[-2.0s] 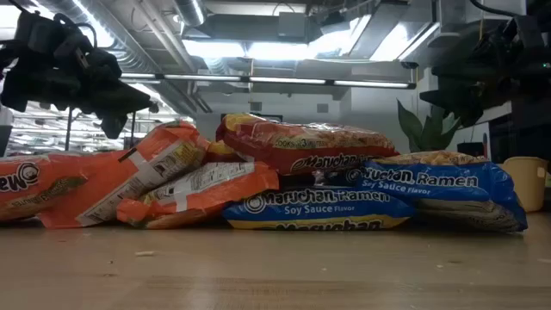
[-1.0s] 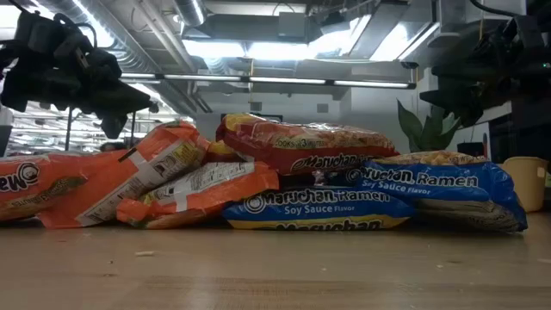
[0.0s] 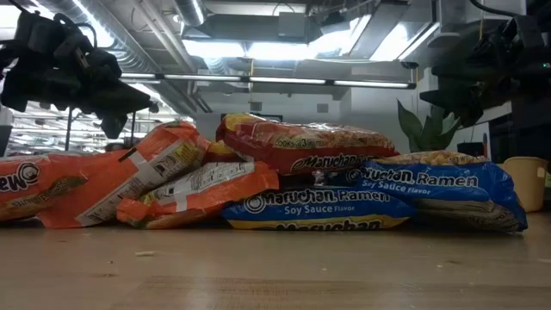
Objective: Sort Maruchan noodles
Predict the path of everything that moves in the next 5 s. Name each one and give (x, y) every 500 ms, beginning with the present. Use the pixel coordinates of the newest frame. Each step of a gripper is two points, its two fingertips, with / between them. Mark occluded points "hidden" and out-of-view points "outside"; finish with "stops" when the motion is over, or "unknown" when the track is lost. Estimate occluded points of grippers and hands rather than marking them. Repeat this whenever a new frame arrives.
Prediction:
dark red ramen packet: (306, 146) (306, 146) (306, 146) (306, 146) (306, 146) (306, 146) (306, 146) (306, 146) (306, 146) (307, 147) (317, 152)
robot's left gripper: (152, 102)/(150, 98) (158, 108)/(158, 103) (153, 119)/(154, 115) (152, 119)/(154, 115) (162, 69)/(162, 61) outside (164, 8)/outside (173, 37)/(169, 8) (211, 66)/(204, 36) (242, 110)/(244, 79) (245, 151)/(250, 129)
robot's right gripper: (431, 74)/(421, 97) (420, 75)/(421, 107) (420, 77)/(422, 108) (420, 73)/(421, 104) (431, 30)/(421, 65) outside/(415, 18) (369, 39)/(369, 72) (347, 105)/(351, 139) (332, 118)/(343, 146) (326, 122)/(340, 146) (325, 119)/(339, 145)

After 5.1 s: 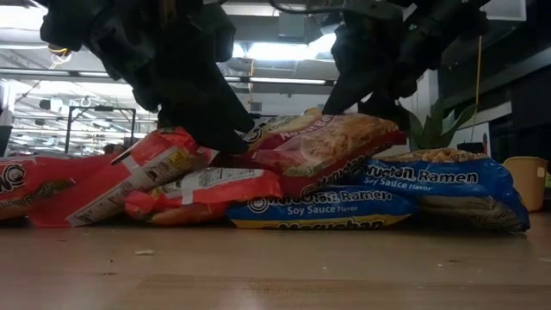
dark red ramen packet: (319, 153) (330, 153) (327, 166) (364, 121) (512, 30) hidden hidden hidden hidden hidden hidden
dark red ramen packet: (260, 165) hidden hidden (274, 164) stops
robot's left gripper: (245, 150)/(251, 130) (250, 153)/(259, 135) (257, 147)/(266, 126) (268, 40)/outside outside outside outside (251, 2)/outside (251, 6)/outside (257, 26)/outside (250, 82)/(258, 59)
robot's right gripper: (327, 122)/(340, 149) (322, 125)/(331, 160) (324, 140)/(327, 151) (332, 80)/(333, 89) outside outside outside outside outside outside (402, 56)/(410, 90)

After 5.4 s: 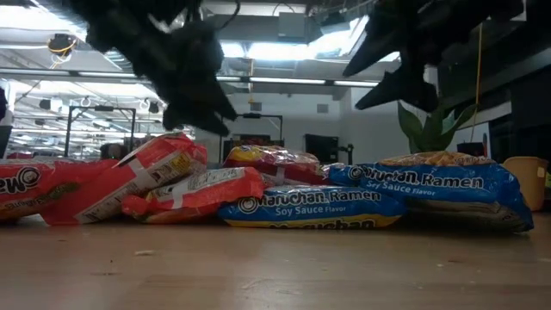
dark red ramen packet: (274, 164) (277, 164) (283, 163) (285, 161) (284, 159) (279, 151) (283, 128) (362, 75) (469, 26) hidden hidden
orange ramen packet: (126, 182) (123, 182) (116, 184) (109, 185) (109, 185) (106, 184) (102, 184) stops
orange ramen packet: (38, 189) (34, 188) (24, 187) (17, 187) (17, 187) (13, 187) (9, 188) stops
robot's left gripper: (229, 131)/(236, 116) (239, 142)/(242, 125) (230, 178)/(232, 168) (227, 184)/(230, 175) (226, 185)/(229, 176) (228, 184)/(231, 174) (225, 128)/(227, 110) (228, 30)/(228, 10) (230, 33)/(231, 14) (230, 42)/(232, 25) (232, 48)/(235, 32)
robot's right gripper: (345, 80)/(357, 108) (325, 104)/(339, 128) (322, 110)/(336, 132) (308, 130)/(327, 155) (289, 143)/(309, 171) (261, 149)/(280, 174) (259, 137)/(269, 150) (341, 37)/(348, 56) outside outside outside

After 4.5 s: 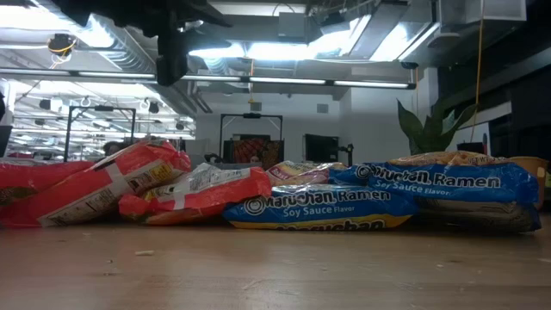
robot's left gripper: (230, 42)/(232, 25) (232, 48)/(235, 32) (233, 50)/(235, 34) (232, 50)/(235, 35) (232, 51)/(235, 35) (232, 50)/(235, 35) (232, 51)/(235, 36) (230, 96)/(234, 82) (244, 156)/(245, 154) (249, 192)/(249, 191) (247, 194)/(247, 194)
robot's right gripper: outside outside outside outside outside outside outside/(549, 74) (327, 87)/(340, 103) (316, 137)/(337, 151) (316, 156)/(341, 171) (294, 162)/(318, 184)

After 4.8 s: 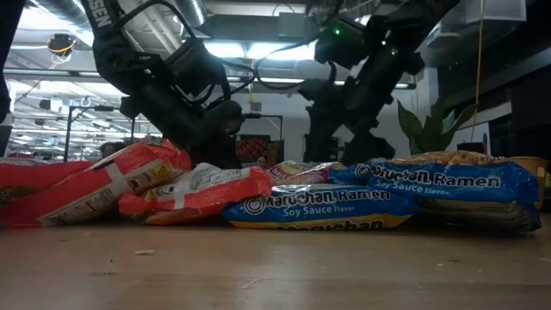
dark red ramen packet: (304, 175) (305, 174) (305, 171) (307, 152) (316, 108) hidden hidden hidden hidden hidden hidden
robot's left gripper: (249, 193)/(249, 193) (247, 194)/(248, 194) (252, 189)/(252, 189) (259, 138)/(259, 138) (238, 36)/(238, 36) (234, 37)/(234, 37) (235, 41)/(235, 41) stops
robot's right gripper: (307, 165)/(332, 182) (291, 174)/(316, 196) (292, 180)/(303, 191) (291, 158)/(299, 169) (369, 57)/(369, 73) outside outside outside outside outside outside

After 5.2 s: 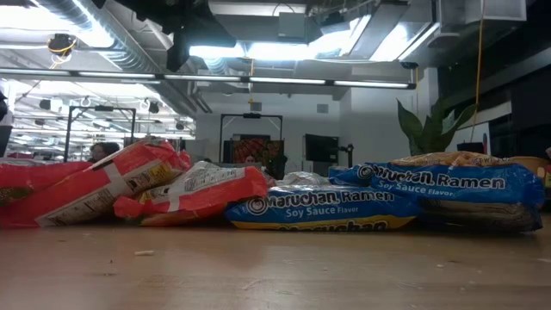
blue soy sauce ramen packet: (448, 191) (448, 191) (448, 191) (448, 191) (448, 191) (449, 191) (470, 193) (478, 193) stops
orange ramen packet: (97, 185) (97, 185) (97, 185) (97, 185) (97, 185) (97, 185) (94, 184) (86, 184) stops
ramen packet with silvery back: (301, 186) (301, 186) (301, 186) (301, 186) (301, 186) (301, 186) (294, 183) stops
robot's left gripper: (234, 44)/(234, 44) (234, 44)/(234, 43) (233, 51)/(235, 44) (238, 68)/(241, 58) (255, 87)/(258, 78) (257, 95)/(260, 86) (248, 114)/(250, 105) (258, 162)/(259, 160) (258, 197)/(258, 197) (253, 205)/(253, 205) (249, 208)/(249, 208)
robot's right gripper: outside outside (344, 67)/(354, 77) (312, 110)/(329, 118) (320, 153)/(338, 159) (320, 189)/(339, 194) (298, 184)/(318, 194) (302, 146)/(323, 154) (317, 154)/(340, 160) (304, 165)/(328, 176) (302, 174)/(325, 190)

